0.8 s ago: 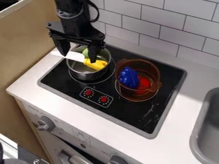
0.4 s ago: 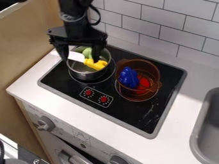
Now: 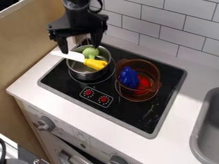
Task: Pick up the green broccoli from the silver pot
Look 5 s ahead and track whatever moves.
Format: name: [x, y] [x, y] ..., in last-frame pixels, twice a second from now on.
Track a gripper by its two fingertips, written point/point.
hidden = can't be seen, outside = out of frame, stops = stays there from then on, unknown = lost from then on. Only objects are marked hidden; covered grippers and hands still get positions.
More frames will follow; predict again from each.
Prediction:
black robot gripper: [66, 54]/[95, 48] [60, 58]/[84, 45] [57, 61]/[77, 44] [66, 56]/[80, 40] [73, 55]/[83, 41] [78, 60]/[87, 46] [83, 65]/[91, 51] [87, 69]/[94, 56] [84, 68]/[92, 55] [81, 67]/[89, 54] [81, 67]/[89, 53]

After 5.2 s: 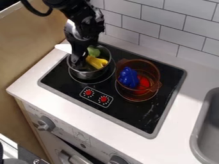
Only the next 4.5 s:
green broccoli: [93, 52] [92, 56] [90, 63] [90, 62] [89, 56] [88, 49] [90, 42] [93, 38] [101, 39] [115, 49]
toy knife with yellow handle: [82, 56] [83, 55] [84, 52] [84, 50] [88, 48] [93, 45] [108, 51] [123, 58] [120, 60] [119, 61]
black robot gripper: [81, 67]/[89, 53] [83, 66]/[89, 56] [84, 64]/[88, 58] [84, 62]/[88, 56] [83, 55]/[88, 49] [83, 48]/[87, 42] [83, 44]/[88, 37] [85, 41]/[91, 34] [92, 43]/[98, 35] [107, 54]/[113, 46]

